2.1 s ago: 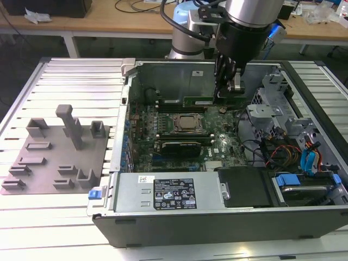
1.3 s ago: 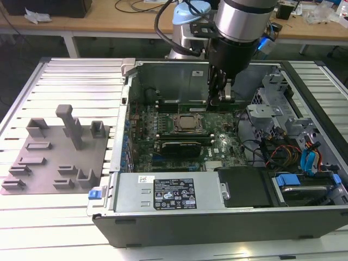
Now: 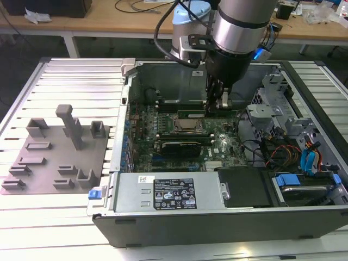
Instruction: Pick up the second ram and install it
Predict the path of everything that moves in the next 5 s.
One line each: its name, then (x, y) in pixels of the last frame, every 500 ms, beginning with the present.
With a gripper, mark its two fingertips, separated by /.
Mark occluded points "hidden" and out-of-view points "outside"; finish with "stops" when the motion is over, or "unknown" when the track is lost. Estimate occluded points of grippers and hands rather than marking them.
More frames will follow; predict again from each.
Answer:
green RAM stick: (207, 115) (205, 118) (202, 121) (198, 124) (194, 127) (191, 130) (189, 130) (188, 131) (187, 132) stops
black robot gripper: (210, 116)/(210, 111) (208, 119)/(208, 114) (206, 122)/(206, 117) (201, 125)/(201, 120) (197, 128)/(197, 123) (193, 130)/(193, 126) (191, 131)/(191, 127) (190, 132)/(190, 127) (189, 132)/(189, 128) stops

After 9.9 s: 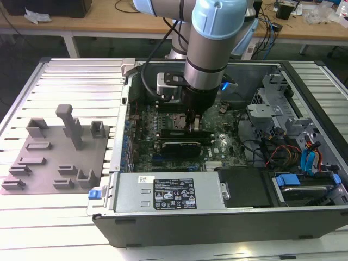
black robot gripper: (188, 135)/(188, 130) (188, 135)/(188, 131) (188, 135)/(188, 130) (189, 133)/(189, 127) (189, 128)/(189, 122) (190, 121)/(190, 115) (191, 121)/(191, 115) (200, 124)/(200, 118) (207, 128)/(207, 122) (208, 131)/(208, 126) (203, 132)/(203, 127)

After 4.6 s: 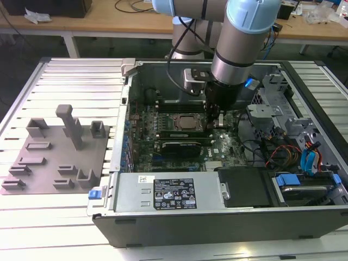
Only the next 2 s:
black robot gripper: (208, 132)/(208, 127) (201, 132)/(201, 127) (194, 133)/(194, 127) (187, 133)/(187, 128) (180, 133)/(180, 128)

